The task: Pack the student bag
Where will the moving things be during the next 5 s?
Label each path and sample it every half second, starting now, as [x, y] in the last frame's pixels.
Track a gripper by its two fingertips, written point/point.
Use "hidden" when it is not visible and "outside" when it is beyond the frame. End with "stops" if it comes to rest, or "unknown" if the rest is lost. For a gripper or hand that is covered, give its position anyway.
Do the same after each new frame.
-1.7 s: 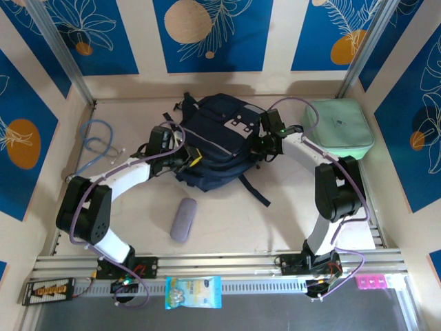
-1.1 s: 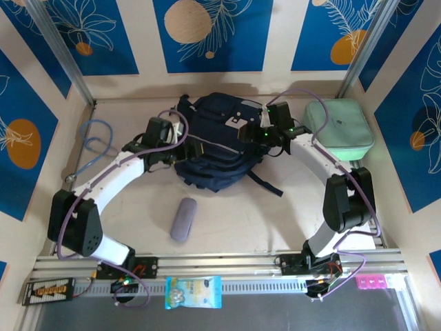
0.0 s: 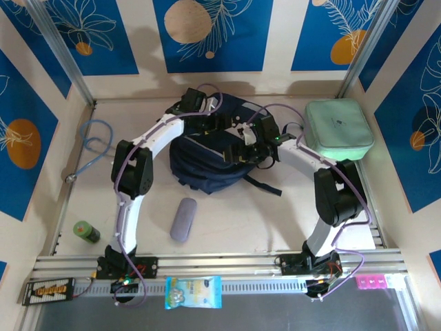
robot's left gripper: [215, 130]/[231, 126] [215, 131]/[230, 127] [195, 130]/[214, 130] [178, 151]/[196, 151] [201, 148]/[217, 159] [218, 149]/[222, 165] [221, 153]/[221, 154] stops
robot's right gripper: [225, 159]/[238, 159] [227, 161]/[238, 162] [231, 156]/[235, 158] [240, 144]/[240, 144] [244, 139]/[244, 139] [243, 139]/[244, 139] [243, 136]/[246, 138] [237, 138]/[247, 142] [237, 152]/[241, 152] [240, 153]/[240, 152] [232, 160]/[232, 160]

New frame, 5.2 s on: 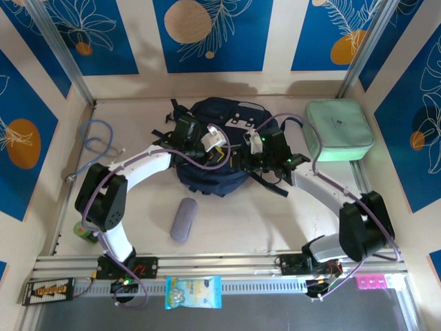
robot's left gripper: [222, 154]/[222, 154] [221, 153]/[221, 153] [221, 153]/[221, 153] [207, 138]/[218, 152] [207, 154]/[222, 156] [229, 164]/[238, 165] [227, 160]/[234, 161] [224, 156]/[232, 157] [227, 156]/[231, 156] [227, 156]/[228, 157] [210, 156]/[210, 156]
robot's right gripper: [232, 161]/[236, 161] [250, 144]/[258, 151] [240, 139]/[245, 146] [240, 144]/[240, 145] [238, 144]/[239, 145] [237, 143]/[237, 143] [236, 141]/[236, 141] [237, 141]/[237, 141] [237, 141]/[237, 141] [237, 142]/[238, 142] [241, 143]/[242, 143]

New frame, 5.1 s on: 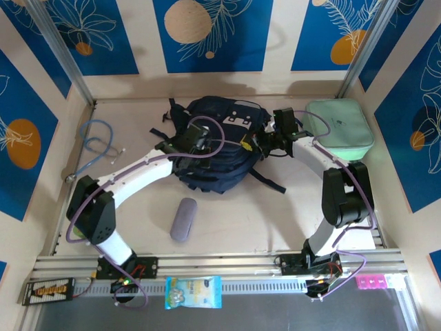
navy blue backpack: [220, 142] [229, 146] [237, 148] [237, 148] [237, 148] [238, 149] [238, 148] [238, 146] stops
robot's left gripper: [203, 156]/[203, 156] [227, 157]/[227, 157] [251, 165]/[251, 165] [251, 165]/[251, 165] [246, 168]/[246, 168] [224, 173]/[224, 173] [214, 166]/[214, 166] [206, 155]/[211, 157] [171, 177]/[194, 181] [176, 200]/[196, 206] [180, 205]/[194, 208]
robot's right gripper: [243, 142]/[244, 143] [265, 135]/[269, 143] [275, 150]/[280, 160] [264, 153]/[267, 158] [267, 154]/[267, 155] [269, 154]/[270, 154] [270, 153]/[270, 153] [268, 148]/[268, 148] [270, 139]/[280, 151] [270, 140]/[287, 155] [269, 141]/[285, 156]

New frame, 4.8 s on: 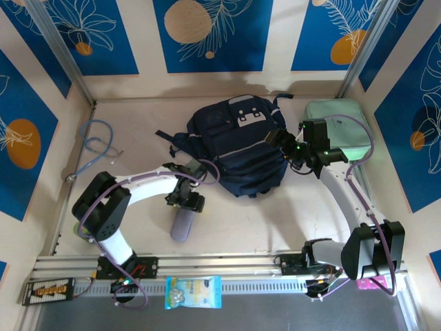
purple glasses case: [183, 220] [185, 217] [205, 168] [213, 163] [230, 157] [260, 149] [280, 152] [294, 163] [295, 164] [281, 161] [263, 146]
robot's left gripper: [179, 205]/[197, 209] [183, 200]/[196, 203] [200, 156]/[212, 153] [210, 151]/[219, 146] [213, 149]/[222, 143] [204, 135]/[222, 135] [233, 145]/[247, 162] [243, 154]/[248, 164] [245, 156]/[247, 159] [244, 144]/[244, 144] [248, 136]/[248, 136]
robot's right gripper: [270, 141]/[286, 155] [267, 141]/[283, 155] [235, 152]/[251, 160] [215, 171]/[228, 172] [218, 166]/[223, 166] [244, 155]/[249, 156] [285, 163]/[291, 167] [292, 168]/[297, 172] [292, 168]/[297, 173] [279, 164]/[284, 168] [260, 149]/[263, 154]

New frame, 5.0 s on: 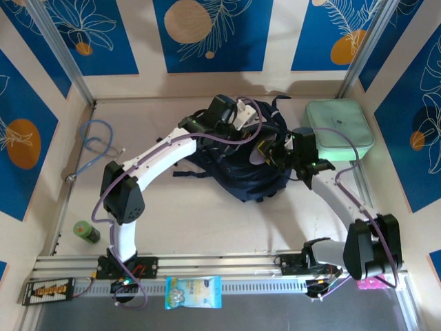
navy blue backpack: [239, 149] [241, 150] [241, 150] [241, 150] [240, 148] [239, 147] [238, 146] [238, 146] [238, 146] [238, 146] [228, 147]
purple glasses case: [263, 146] [257, 136] [258, 143] [256, 144] [248, 135] hidden hidden hidden hidden hidden hidden
robot's left gripper: [248, 136]/[248, 136] [250, 132]/[251, 132] [249, 131]/[250, 132] [249, 131]/[250, 132] [247, 130]/[248, 131] [240, 133]/[255, 142] [206, 147]/[216, 143] [213, 151]/[218, 148] [219, 152]/[222, 151] [221, 151]/[221, 151] [214, 155]/[214, 155]
robot's right gripper: [260, 149]/[263, 154] [254, 135]/[258, 145] [258, 138]/[262, 148] [257, 153]/[261, 157] [250, 141]/[252, 144] [280, 148]/[285, 157] [276, 157]/[287, 171] [264, 160]/[277, 170] [263, 163]/[273, 170] [260, 161]/[268, 166] [253, 153]/[261, 156]

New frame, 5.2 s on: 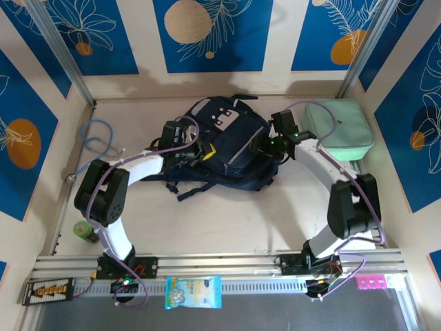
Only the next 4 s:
robot's right gripper: [254, 148]/[264, 151] [228, 171]/[236, 171] [226, 170]/[232, 170] [225, 164]/[230, 164] [229, 161]/[231, 161] [243, 168]/[243, 168] [256, 166]/[258, 167] [257, 167]/[257, 167] [264, 160]/[265, 160]

